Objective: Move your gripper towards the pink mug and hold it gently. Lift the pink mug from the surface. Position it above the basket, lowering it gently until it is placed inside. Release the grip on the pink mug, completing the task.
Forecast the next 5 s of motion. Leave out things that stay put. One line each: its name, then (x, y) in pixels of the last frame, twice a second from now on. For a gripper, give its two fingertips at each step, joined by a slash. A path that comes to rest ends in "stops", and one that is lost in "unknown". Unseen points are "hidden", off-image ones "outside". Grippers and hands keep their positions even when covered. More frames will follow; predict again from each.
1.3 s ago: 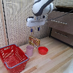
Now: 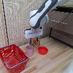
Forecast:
pink mug: (30, 51) (30, 51) (30, 51) (29, 51) (28, 50) (27, 48) (26, 41) (26, 33) (22, 30) (16, 31) (10, 38)
gripper: (38, 40)/(32, 42) (37, 45)/(31, 47) (36, 49)/(30, 51) (35, 49)/(29, 51) (33, 50)/(31, 51) (33, 47)/(30, 48) (32, 40)/(29, 41) (32, 32)/(29, 33) (29, 27)/(26, 27) (23, 30)/(20, 30) (16, 35)/(13, 36)

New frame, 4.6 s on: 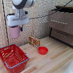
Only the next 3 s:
pink mug: (15, 32) (8, 39) (8, 45) (10, 52) (11, 58) (12, 59) (11, 59)
red plastic basket: (14, 59) (14, 59) (14, 59) (14, 59) (15, 59) (14, 59) (12, 60)
gripper: (21, 30)/(18, 31) (15, 36)/(12, 37) (15, 42)/(11, 43) (17, 48)/(14, 50) (16, 55)/(13, 57) (15, 56)/(10, 58) (16, 52)/(8, 55)

